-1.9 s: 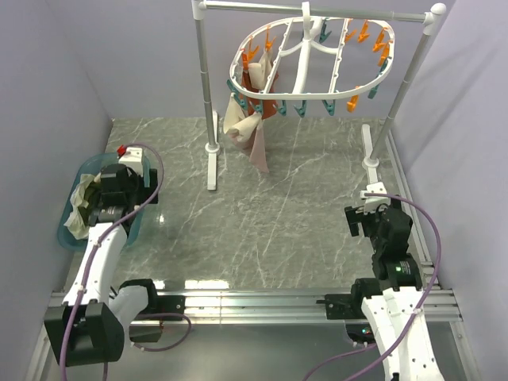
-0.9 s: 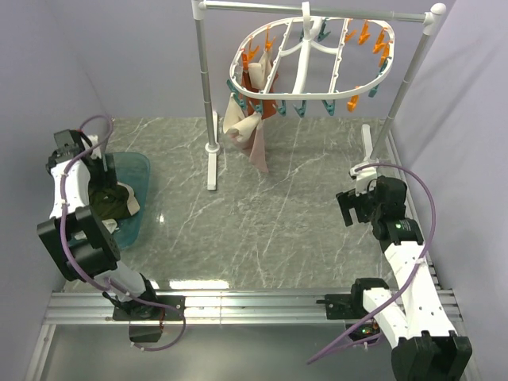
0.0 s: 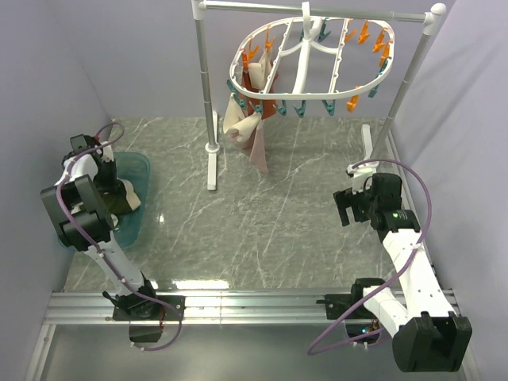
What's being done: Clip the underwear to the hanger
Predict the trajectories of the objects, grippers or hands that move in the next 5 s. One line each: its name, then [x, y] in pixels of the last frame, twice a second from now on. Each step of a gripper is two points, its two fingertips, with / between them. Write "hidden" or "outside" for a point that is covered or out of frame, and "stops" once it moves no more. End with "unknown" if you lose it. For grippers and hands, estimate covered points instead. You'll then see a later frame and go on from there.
olive green underwear with beige waistband: [111, 198] [106, 170] [182, 180] [222, 198] [218, 222] [215, 222] [215, 221] [215, 221] [215, 222] [214, 215] [251, 223]
robot's left gripper: [116, 191]/[116, 191] [102, 159]/[102, 159] [172, 161]/[172, 161] [232, 201]/[232, 201] [242, 225]/[251, 233] [217, 198]/[227, 206] [208, 184]/[215, 188] [214, 185]/[219, 188] [218, 191]/[218, 191] [216, 184]/[216, 184] [248, 194]/[248, 194]
robot's right gripper: [340, 213]/[366, 203] [339, 210]/[365, 200] [336, 204]/[361, 194] [332, 213]/[356, 204] [330, 212]/[352, 203] [328, 217]/[349, 208] [328, 217]/[348, 208] [328, 217]/[348, 209] [328, 217]/[348, 209] [326, 216]/[345, 208] [322, 214]/[340, 206]

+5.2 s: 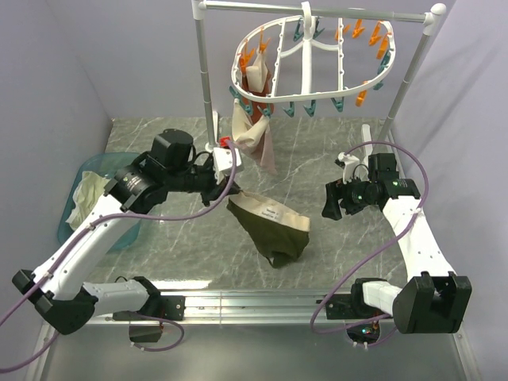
olive green underwear with beige waistband: [271, 228] [254, 238] [239, 245] [239, 245] [241, 239] [246, 223] [251, 229] [255, 252] [261, 246] stops
robot's left gripper: [239, 190]/[239, 190] [213, 222]/[213, 222] [209, 218]/[209, 218] [210, 214]/[210, 214] [206, 208]/[206, 208] [202, 179]/[202, 179] [200, 207]/[200, 207] [219, 222]/[219, 222] [230, 204]/[232, 205] [209, 178]/[217, 184] [232, 166]/[242, 183]
robot's right gripper: [323, 214]/[340, 206] [317, 214]/[331, 210] [278, 224]/[291, 219] [260, 224]/[274, 220] [265, 228]/[265, 228] [287, 215]/[287, 215] [295, 227]/[295, 227] [291, 231]/[291, 231] [294, 229]/[303, 219] [307, 200]/[327, 186] [320, 169]/[346, 159]

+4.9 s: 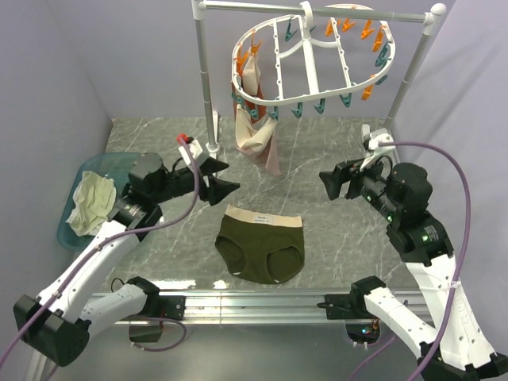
rust orange underwear with cream waistband: [250, 90] [250, 90] [250, 90] [250, 90] [251, 90] [251, 91] [250, 92] [245, 93] [243, 93] stops
robot's left gripper: [228, 166]/[239, 184] [282, 146]/[294, 163] [291, 125]/[307, 140] [291, 114]/[307, 128] [298, 110]/[310, 120] [302, 114]/[305, 117] [300, 115]/[303, 118] [301, 118]/[304, 121] [295, 126]/[303, 136] [274, 132]/[286, 145] [285, 128]/[296, 138]
robot's right gripper: [320, 171]/[345, 161] [327, 141]/[352, 135] [322, 132]/[342, 124] [319, 125]/[336, 116] [312, 122]/[327, 114] [298, 119]/[315, 112] [293, 115]/[312, 107] [289, 114]/[306, 106] [295, 109]/[300, 107] [294, 108]/[299, 106] [291, 109]/[295, 108]

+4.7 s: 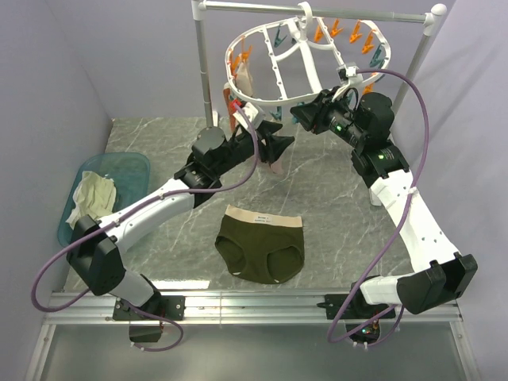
olive green underwear with beige waistband: [261, 246] [261, 246] [261, 246] [261, 246] [261, 246] [261, 246] [261, 246] [261, 246] [262, 246] [270, 248] [277, 250]
rust orange underwear with cream waistband: [240, 94] [240, 94] [238, 94] [241, 94] [240, 94] [250, 92] stops
robot's left gripper: [282, 126]/[293, 137] [291, 124]/[302, 134] [296, 116]/[304, 123] [300, 117]/[303, 120] [297, 119]/[300, 122] [292, 128]/[305, 140] [250, 176]/[263, 186] [221, 221]/[244, 224] [223, 223]/[247, 225] [239, 222]/[260, 227] [259, 223]/[265, 226]

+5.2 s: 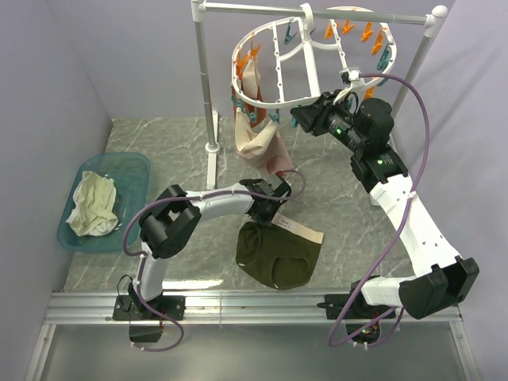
olive green underwear with beige waistband: [279, 251] [275, 262] [277, 221] [280, 189] [280, 174] [283, 167] [288, 165] [292, 162] stops
robot's left gripper: [264, 225]/[264, 225] [262, 231]/[262, 231] [274, 198]/[274, 198] [277, 172]/[277, 172] [285, 151]/[285, 151] [285, 142]/[285, 142] [288, 138]/[288, 138] [291, 133]/[291, 133] [292, 131]/[292, 131] stops

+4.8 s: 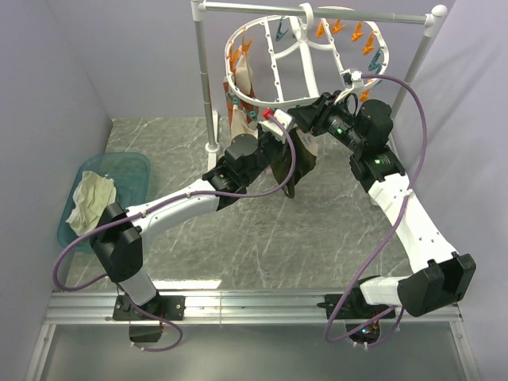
olive green underwear with beige waistband: [293, 160] [292, 158] [287, 157] [271, 154] [259, 148] [256, 138] [256, 144] [262, 145] [263, 146] [266, 149] [269, 149]
pale pink underwear with cream waistband: [254, 142] [257, 142] [254, 141] [239, 129] [239, 124] [237, 117] [240, 120] stops
rust orange underwear with cream waistband: [241, 90] [250, 91] [243, 89] [249, 73] [275, 79] [287, 77] [282, 79] [275, 80] [268, 79] stops
robot's left gripper: [292, 128]/[292, 128] [293, 126]/[293, 126] [289, 126]/[289, 126] [266, 128]/[273, 132] [241, 127]/[254, 133] [230, 134]/[249, 141] [228, 137]/[247, 146] [230, 138]/[248, 146] [230, 134]/[248, 141] [231, 132]/[249, 139] [231, 141]/[246, 147]
robot's right gripper: [288, 110]/[295, 109] [286, 110]/[296, 108] [286, 112]/[303, 108] [293, 148]/[311, 137] [305, 177]/[323, 170] [300, 176]/[313, 170] [292, 161]/[304, 158] [285, 142]/[293, 144] [285, 134]/[288, 141] [283, 135]/[282, 141] [293, 146]/[293, 146]

